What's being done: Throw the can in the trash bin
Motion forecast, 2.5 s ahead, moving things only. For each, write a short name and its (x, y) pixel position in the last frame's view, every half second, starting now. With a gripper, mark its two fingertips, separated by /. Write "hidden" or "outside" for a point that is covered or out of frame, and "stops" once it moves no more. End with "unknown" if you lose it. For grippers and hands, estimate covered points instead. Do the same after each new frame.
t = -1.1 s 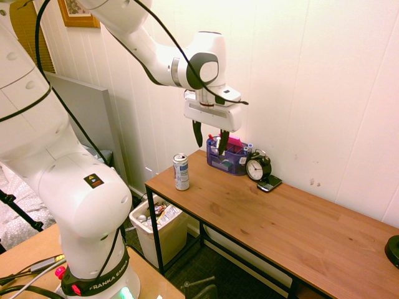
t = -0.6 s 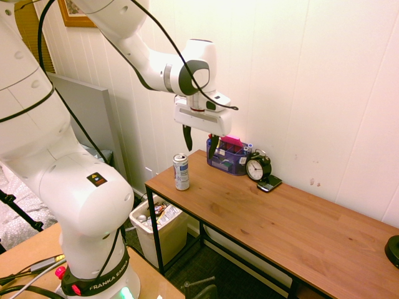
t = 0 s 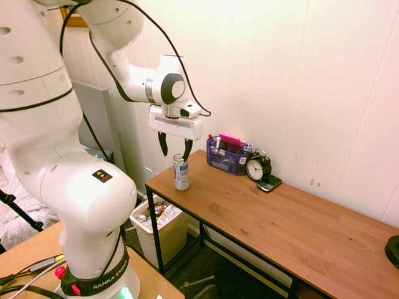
silver and blue can: (181, 172) (181, 172) (181, 172) (179, 170) (167, 161) (155, 151)
gripper: (186, 162)/(168, 156) (195, 164)/(178, 158) (192, 169)/(175, 163) (190, 169)/(175, 164) (183, 161)/(173, 158) (152, 131)/(142, 129)

